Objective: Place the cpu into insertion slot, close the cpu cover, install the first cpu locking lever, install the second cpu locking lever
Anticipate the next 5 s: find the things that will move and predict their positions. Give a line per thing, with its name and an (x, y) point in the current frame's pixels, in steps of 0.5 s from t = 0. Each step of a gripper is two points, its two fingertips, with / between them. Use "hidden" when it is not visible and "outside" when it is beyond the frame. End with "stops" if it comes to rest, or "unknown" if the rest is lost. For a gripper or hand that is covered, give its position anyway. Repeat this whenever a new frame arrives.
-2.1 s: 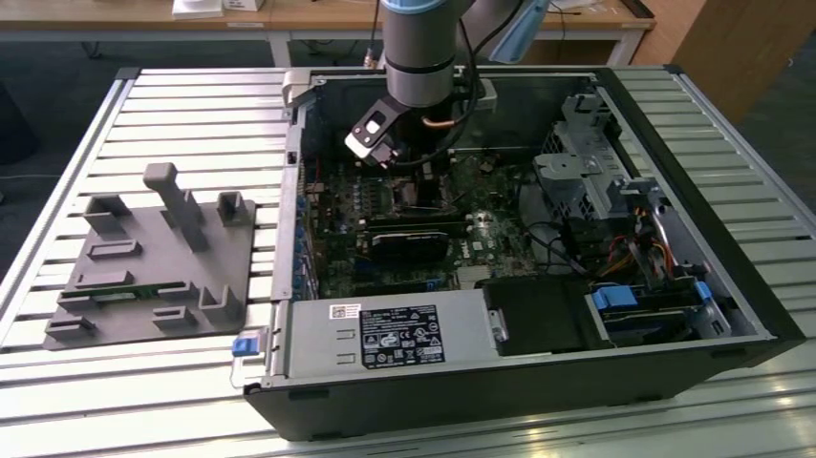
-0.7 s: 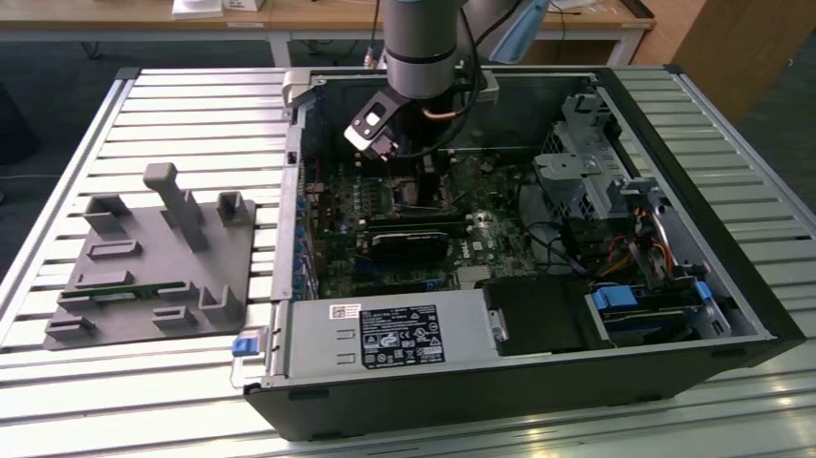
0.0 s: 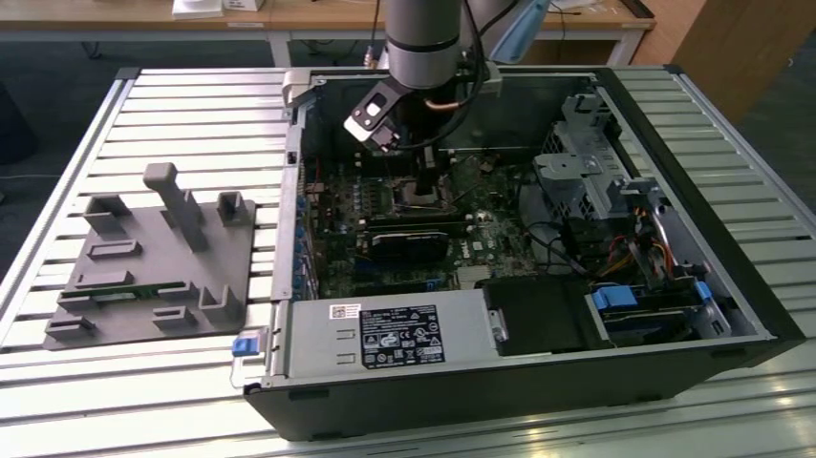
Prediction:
gripper: (423, 202)/(420, 182) (423, 199)/(421, 189) (422, 194)/(422, 194) (422, 193)/(422, 193) (422, 192)/(422, 192) (422, 189)/(422, 189) (423, 183)/(423, 183) (424, 174)/(424, 174) (425, 166)/(425, 166) stops

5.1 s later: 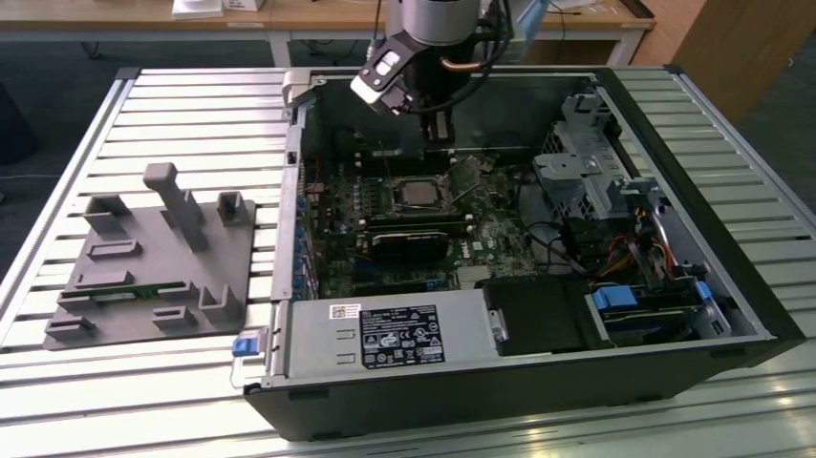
gripper: (431, 168)/(431, 167) (445, 167)/(445, 167) (452, 167)/(452, 167) (461, 168)/(461, 168) (468, 169)/(468, 168) (473, 169)/(473, 168) (477, 168)/(477, 168) (480, 167)/(480, 167) (485, 167)/(484, 167) stops

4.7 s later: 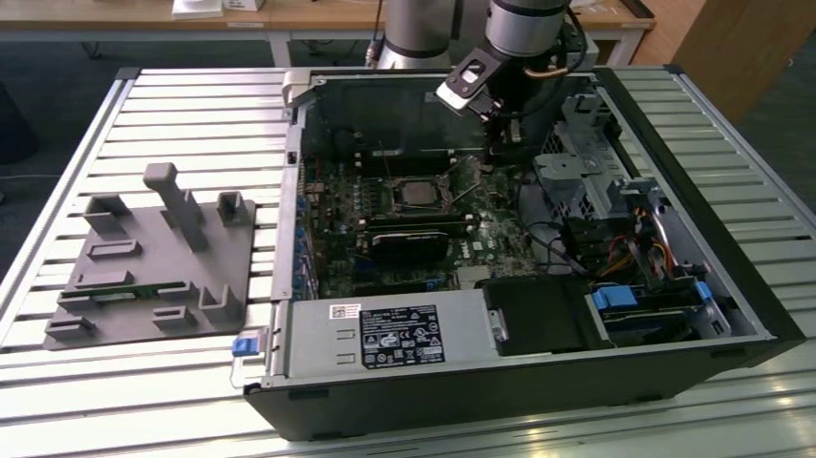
metal CPU socket cover: (464, 179) (464, 179) (462, 177) (453, 176) (445, 174) (441, 177) (426, 188) (420, 192) stops
gripper: (488, 169)/(488, 169) (487, 173)/(487, 173) (481, 175)/(481, 174) (469, 176)/(469, 175) (458, 177)/(458, 176) (454, 178)/(454, 178) (453, 180)/(453, 180) (445, 182)/(445, 182) (436, 186)/(436, 185) (432, 192)/(432, 192) (420, 195)/(420, 194)

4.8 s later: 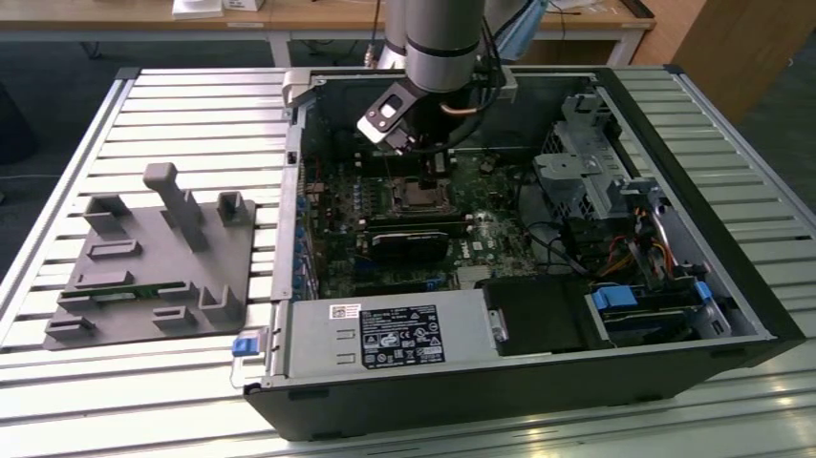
gripper: (426, 194)/(426, 193) (414, 195)/(414, 195) (409, 196)/(409, 196) (406, 198)/(406, 197) (405, 199)/(405, 199) (405, 202)/(405, 202) (408, 202)/(408, 202) (410, 201)/(410, 201) (412, 198)/(412, 197) stops

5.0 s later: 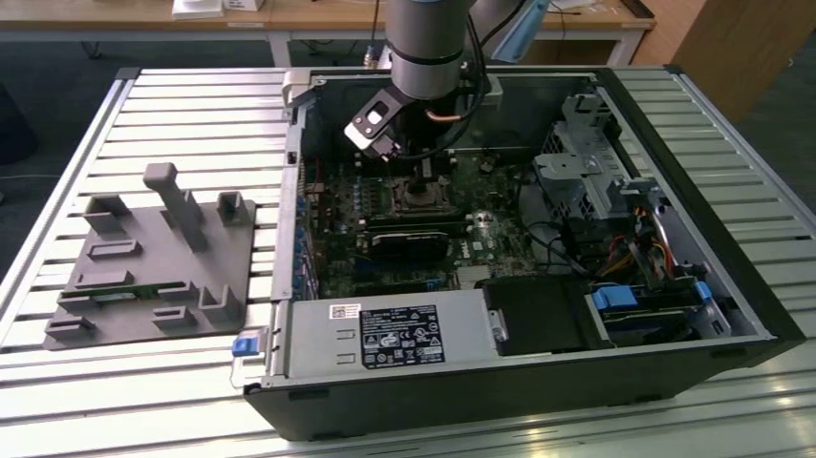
gripper: (417, 197)/(417, 197) (417, 197)/(417, 197) (417, 197)/(417, 197) (417, 195)/(417, 194) (418, 191)/(418, 190) (418, 187)/(418, 186) (419, 178)/(419, 178) (419, 173)/(419, 172) stops

